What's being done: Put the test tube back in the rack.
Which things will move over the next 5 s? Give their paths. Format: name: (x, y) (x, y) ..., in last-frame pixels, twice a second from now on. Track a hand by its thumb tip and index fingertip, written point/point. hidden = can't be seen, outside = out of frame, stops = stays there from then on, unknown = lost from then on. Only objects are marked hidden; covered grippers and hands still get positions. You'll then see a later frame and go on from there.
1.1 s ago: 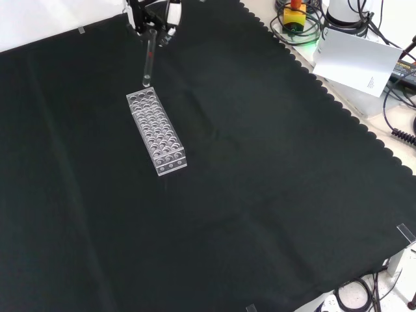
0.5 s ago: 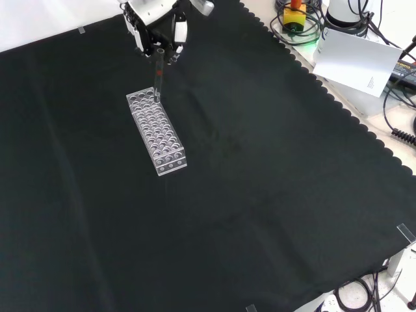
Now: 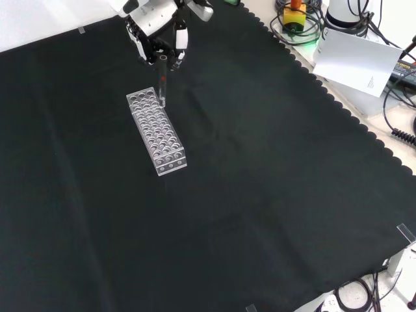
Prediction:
clear test tube: (162, 81) (164, 88) (162, 92) (160, 95) (157, 97) (156, 98) (158, 98) (160, 100) (162, 102) (162, 105) (164, 109)
five-fingered robot hand: (173, 69)/(157, 63) (173, 75)/(157, 70) (170, 80)/(154, 76) (168, 84)/(152, 81) (165, 86)/(150, 83) (164, 87)/(149, 84) (165, 87)/(150, 85) (168, 89)/(152, 87) (170, 92)/(154, 90) (171, 96)/(155, 94) (172, 99)/(157, 98)

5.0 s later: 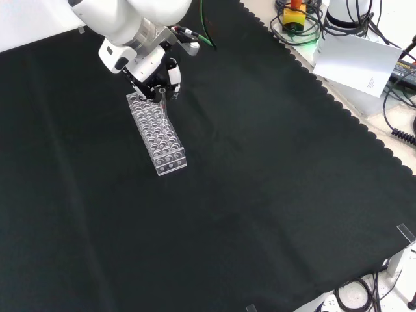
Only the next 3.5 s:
clear test tube: (164, 109) (165, 111) (166, 112) (166, 116) (168, 118) (166, 121) stops
five-fingered robot hand: (172, 99)/(157, 98) (174, 102)/(159, 101) (175, 105)/(161, 103) (176, 108)/(162, 107) (178, 113)/(165, 111) (176, 114)/(156, 116) (174, 114)/(148, 121) (169, 97)/(129, 100)

